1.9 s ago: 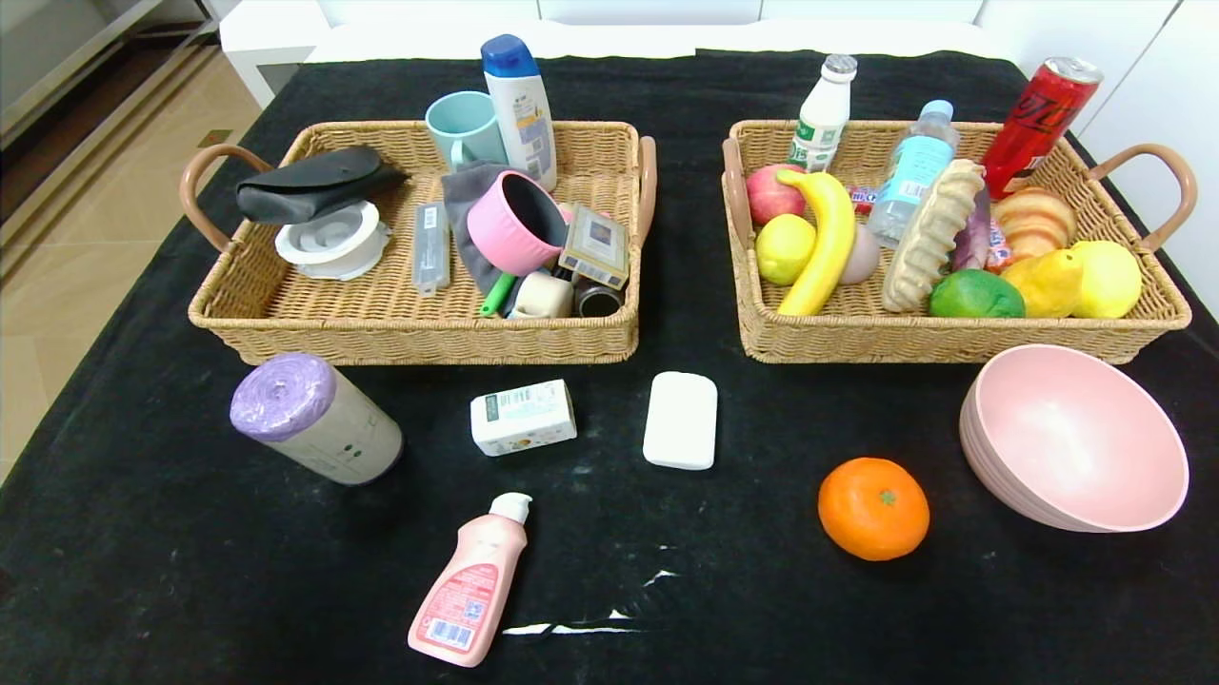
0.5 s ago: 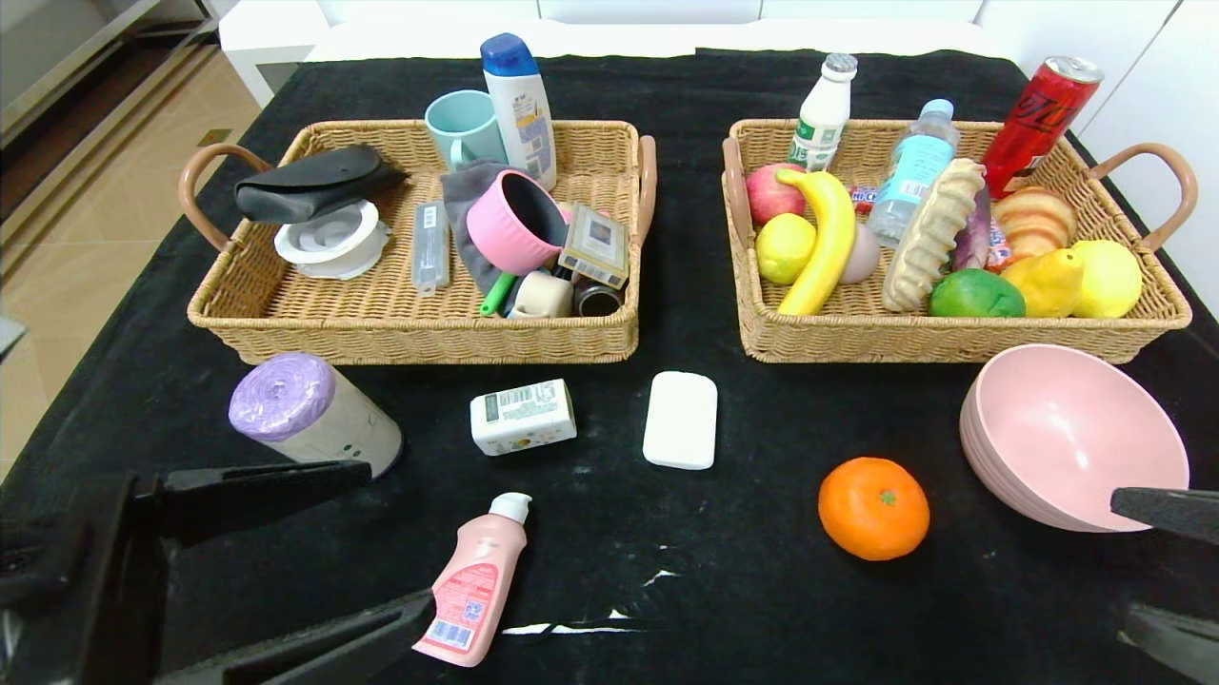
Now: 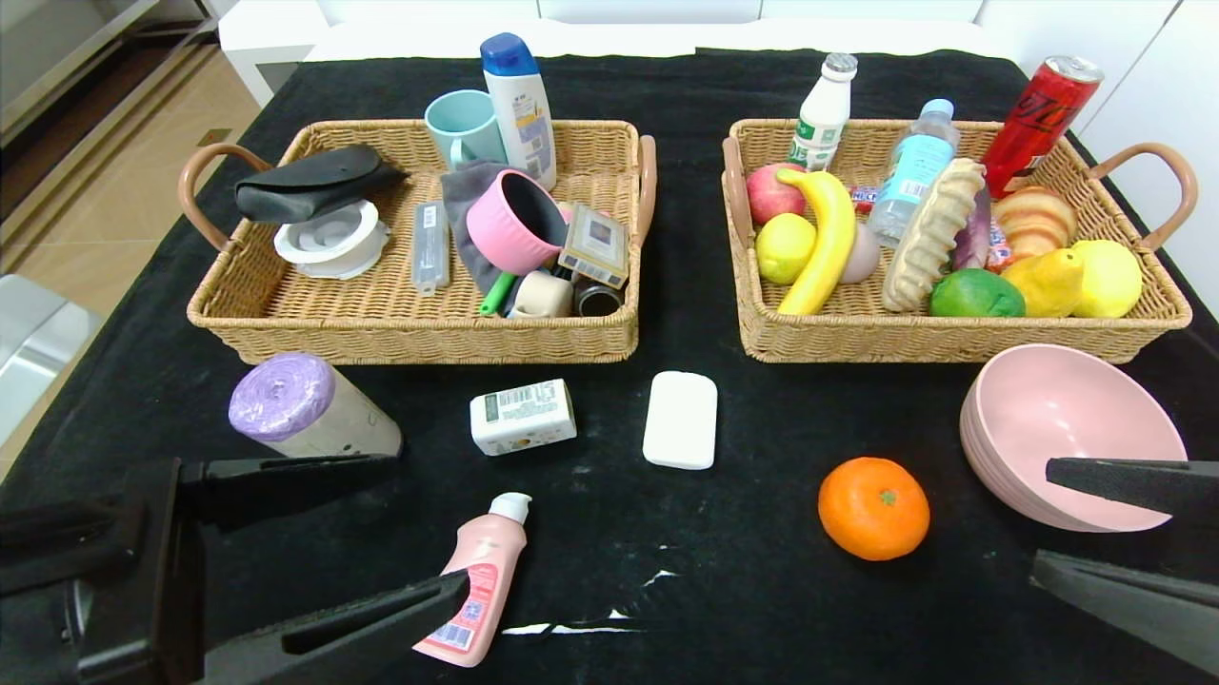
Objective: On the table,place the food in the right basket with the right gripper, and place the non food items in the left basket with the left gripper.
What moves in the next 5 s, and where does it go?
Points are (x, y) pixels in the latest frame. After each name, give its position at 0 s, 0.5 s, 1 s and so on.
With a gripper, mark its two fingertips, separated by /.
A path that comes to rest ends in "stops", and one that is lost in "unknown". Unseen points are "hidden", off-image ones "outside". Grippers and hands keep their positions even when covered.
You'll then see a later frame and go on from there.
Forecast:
robot's right gripper: (1042, 560)/(1055, 469) (989, 514)/(1039, 447) (958, 478)/(1062, 442) (879, 473)/(1013, 463) (843, 500)/(980, 499) (819, 513)/(953, 518) (816, 511)/(949, 523) (810, 519)/(941, 532) (811, 516)/(939, 531) (808, 517)/(936, 532) (823, 521)/(913, 533)

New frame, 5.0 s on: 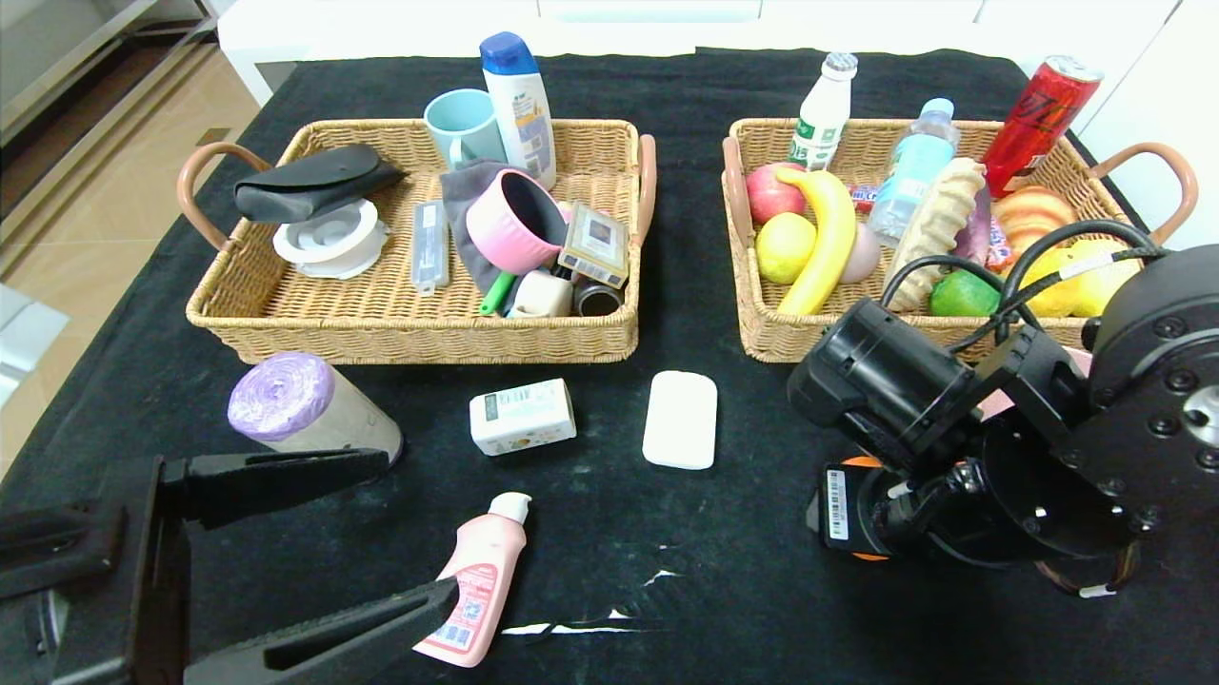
orange: (874, 508) (874, 502) (874, 496) (892, 457) (901, 349) (904, 262) (899, 239) (889, 260) (879, 281) (861, 296) (861, 297)
robot's left gripper: (381, 466)/(443, 597) (382, 466)/(443, 597) (386, 471)/(447, 603) (394, 478)/(456, 612) (393, 475)/(455, 608) (394, 477)/(456, 611) (394, 474)/(457, 608) (395, 474)/(457, 607) (396, 476)/(459, 610) (398, 479)/(461, 612) (401, 483)/(463, 619)
robot's right gripper: (823, 521)/(913, 533) (823, 524)/(910, 534) (823, 520)/(912, 529) (848, 483)/(941, 486) (855, 371)/(950, 373) (858, 269)/(947, 277) (850, 221)/(932, 232) (842, 218)/(919, 231) (827, 215)/(923, 232) (820, 214)/(927, 233) (833, 254)/(957, 259)

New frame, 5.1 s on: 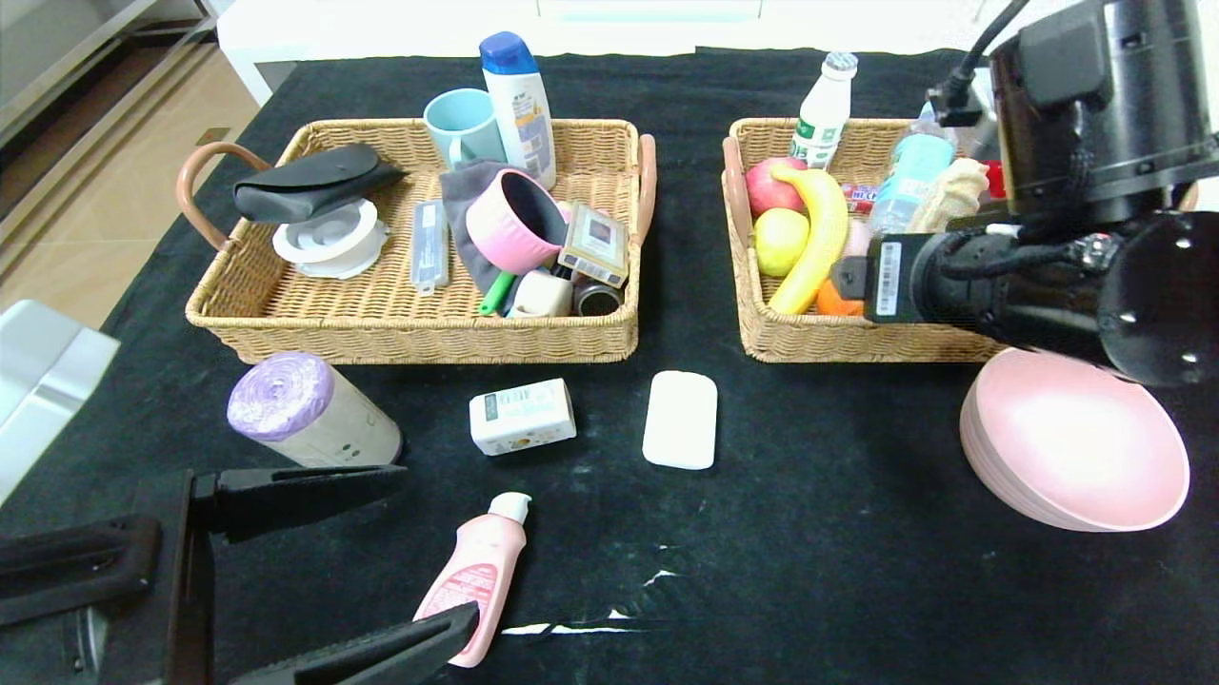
pink bowl: (1072, 438) (1072, 438) (1072, 438) (1072, 438) (1072, 438) (1078, 442) (1101, 462) (1096, 461) (1050, 462) (924, 491) (805, 545)
robot's left gripper: (401, 482)/(463, 619) (402, 486)/(464, 623) (408, 493)/(471, 630) (413, 497)/(476, 634) (420, 503)/(482, 645) (418, 502)/(482, 643) (420, 503)/(484, 642) (420, 503)/(484, 642) (415, 496)/(482, 632) (392, 475)/(464, 605) (353, 449)/(424, 581)
robot's right gripper: (843, 270)/(969, 270) (948, 370)/(1094, 355) (952, 429)/(1094, 426) (943, 447)/(1076, 452) (936, 450)/(1058, 456) (979, 453)/(1000, 454) (983, 454)/(995, 454) (975, 454)/(988, 454) (936, 449)/(949, 448) (803, 481)/(817, 480) (704, 543)/(718, 540)

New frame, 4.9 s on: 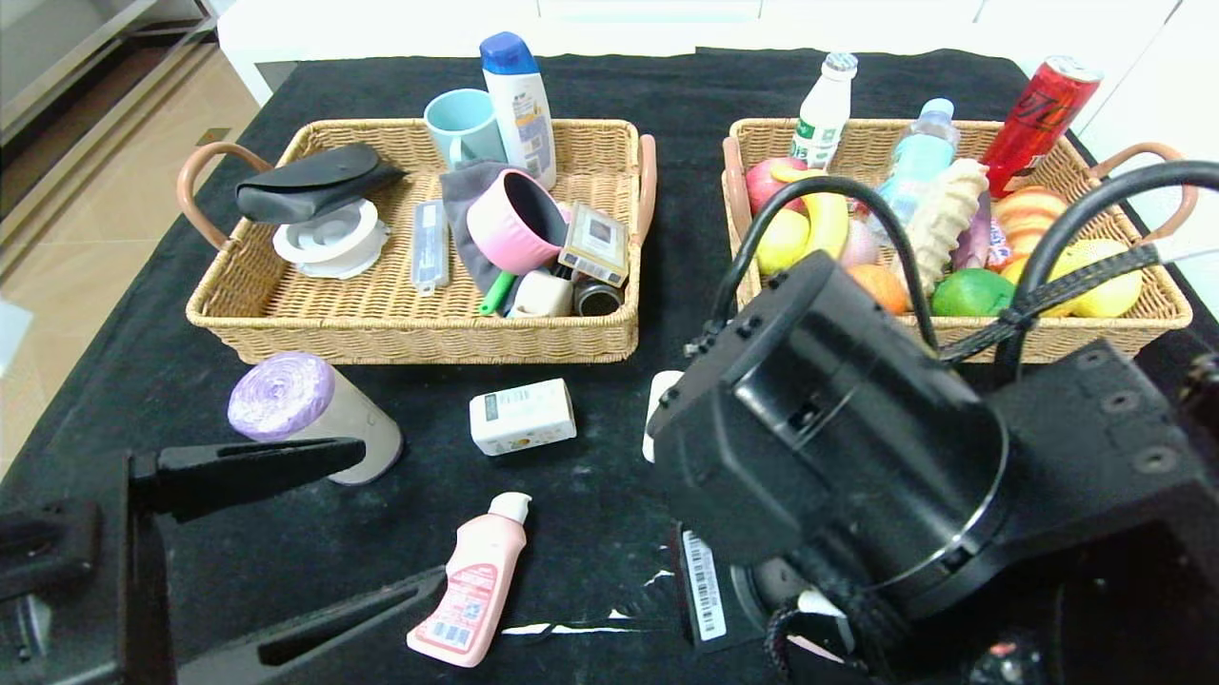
pink bowl: (815, 542) (736, 566) (709, 573) (696, 575) stops
robot's left gripper: (360, 453)/(432, 585) (325, 434)/(392, 574) (322, 434)/(389, 575) (326, 437)/(393, 578) (331, 439)/(399, 579) (332, 437)/(399, 577) (331, 437)/(399, 577) (336, 442)/(404, 583) (344, 448)/(413, 587) (349, 450)/(420, 587) (357, 455)/(428, 591)
robot's right gripper: (715, 534)/(729, 531) (644, 570)/(659, 566) (619, 591)/(634, 587) (617, 594)/(632, 590) (576, 611)/(668, 583) (552, 625)/(681, 587) (543, 628)/(687, 588) (535, 627)/(690, 591) (541, 623)/(700, 600) (593, 577)/(746, 576) (688, 518)/(828, 547)

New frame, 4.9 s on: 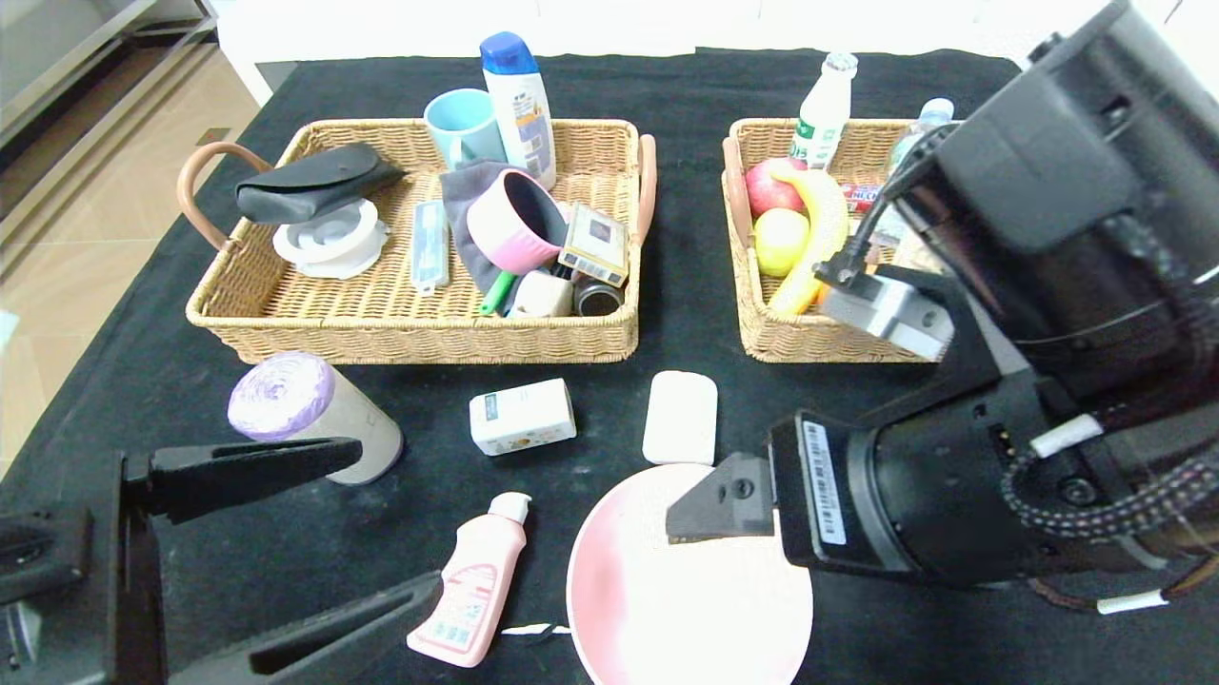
robot's left gripper: (356, 454)/(427, 591) (367, 461)/(440, 592) (386, 474)/(461, 600) (382, 469)/(458, 589) (375, 470)/(451, 594) (366, 461)/(446, 581) (331, 427)/(427, 523) (209, 419)/(319, 482) (129, 404)/(257, 428) (164, 367)/(289, 379) (222, 377)/(336, 390)
robot's right gripper: (672, 531)/(815, 555) (786, 494)/(916, 523) (906, 545)/(1003, 518) (901, 498)/(975, 443) (916, 493)/(977, 423) (916, 487)/(981, 415) (920, 485)/(987, 417) (921, 485)/(989, 418) (931, 475)/(1002, 413) stops

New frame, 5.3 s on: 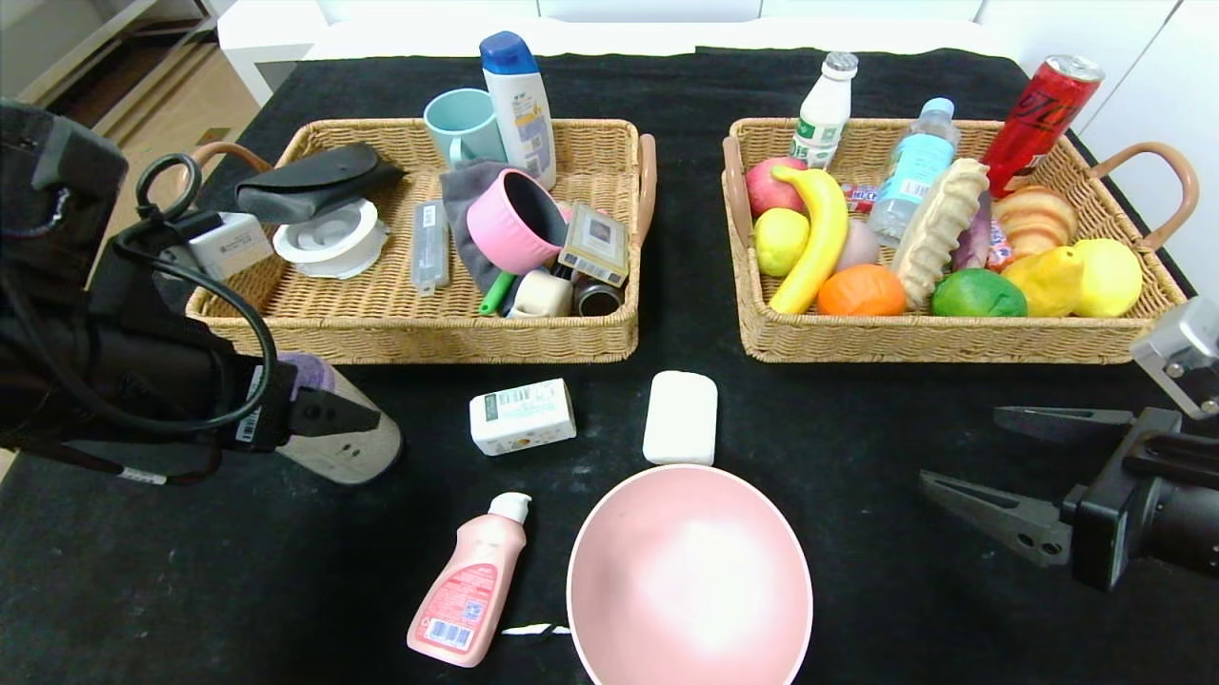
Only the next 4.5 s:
purple garbage bag roll: (316, 419) (317, 419) (318, 421) (318, 421) (318, 421) (295, 379) (279, 303) (298, 215) (338, 191) (360, 191)
robot's left gripper: (256, 406)/(364, 419) (275, 418)/(379, 431) (296, 424)/(359, 432) (299, 430)/(357, 438) (299, 432)/(357, 439) (281, 412)/(340, 419) (252, 313)/(316, 316) (274, 218)/(337, 217) (319, 199)/(376, 197) (341, 201)/(395, 199)

